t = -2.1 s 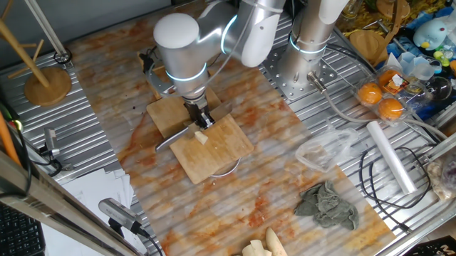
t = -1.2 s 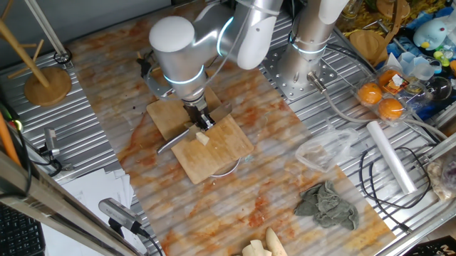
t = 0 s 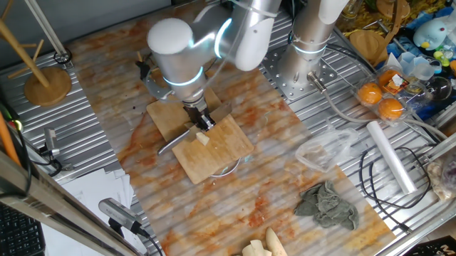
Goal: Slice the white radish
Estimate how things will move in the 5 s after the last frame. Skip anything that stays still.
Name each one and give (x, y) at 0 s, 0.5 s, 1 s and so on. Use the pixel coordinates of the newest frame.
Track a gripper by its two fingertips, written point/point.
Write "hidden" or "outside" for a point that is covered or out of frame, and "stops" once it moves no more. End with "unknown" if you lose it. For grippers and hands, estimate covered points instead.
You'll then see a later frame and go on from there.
steel kitchen knife: (197, 127) (197, 123) (195, 119) (193, 114) (190, 113) (189, 115) (190, 120) (191, 120) (191, 114) (186, 113) (181, 114)
gripper: (205, 130)/(205, 130) (202, 126)/(202, 126) (203, 124)/(203, 124) (201, 115)/(200, 115) (195, 118)/(195, 118) (196, 118)/(196, 118) (196, 125)/(196, 125) (197, 126)/(197, 126) (197, 120)/(197, 119) (193, 118)/(192, 118) (188, 117)/(188, 117)

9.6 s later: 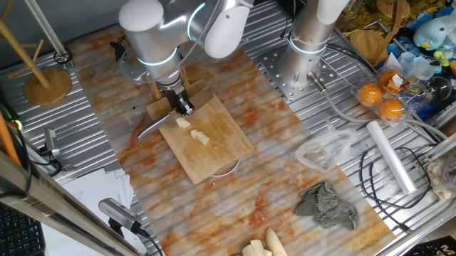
steel kitchen knife: (179, 112) (179, 112) (180, 114) (181, 116) (181, 117) (182, 117) (183, 116) (185, 114) (186, 112) (191, 114) (196, 124)
gripper: (185, 116)/(185, 116) (185, 116)/(185, 116) (186, 118)/(186, 118) (186, 119)/(186, 119) (187, 120)/(187, 120) (189, 121)/(189, 121) (190, 118)/(190, 118) (191, 117)/(191, 117) (192, 117)/(192, 117) (199, 119)/(199, 119) (204, 129)/(204, 129)

